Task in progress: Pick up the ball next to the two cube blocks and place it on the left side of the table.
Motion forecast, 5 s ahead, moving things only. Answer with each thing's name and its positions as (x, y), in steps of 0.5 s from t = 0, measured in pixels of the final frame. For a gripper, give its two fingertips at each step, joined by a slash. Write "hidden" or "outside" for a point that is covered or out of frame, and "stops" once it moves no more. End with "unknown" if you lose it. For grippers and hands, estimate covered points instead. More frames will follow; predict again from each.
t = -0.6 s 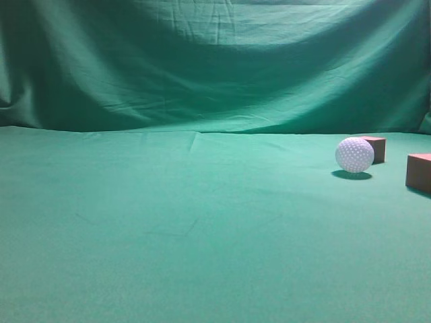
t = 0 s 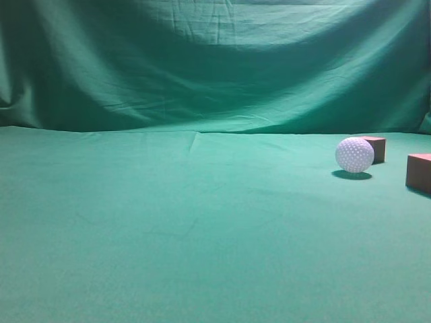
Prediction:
white dimpled ball: (355, 155) (355, 155) (355, 155) (355, 155) (355, 155) (355, 155) (353, 155) (317, 114) (150, 77) (32, 112) (12, 141)
robot's right gripper: outside outside outside outside (412, 36)/(412, 36) (326, 127)/(371, 128) (321, 161)/(349, 160) (313, 143)/(332, 143) (123, 33)/(142, 43) outside/(16, 119) outside/(13, 133)

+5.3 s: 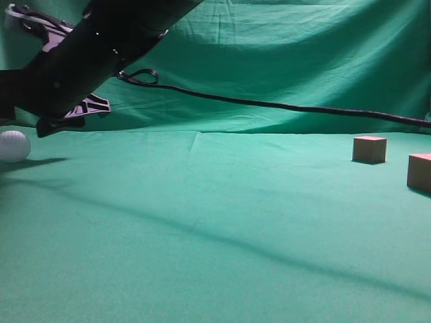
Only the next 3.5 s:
robot's right gripper: outside/(23, 132) outside outside outside stops

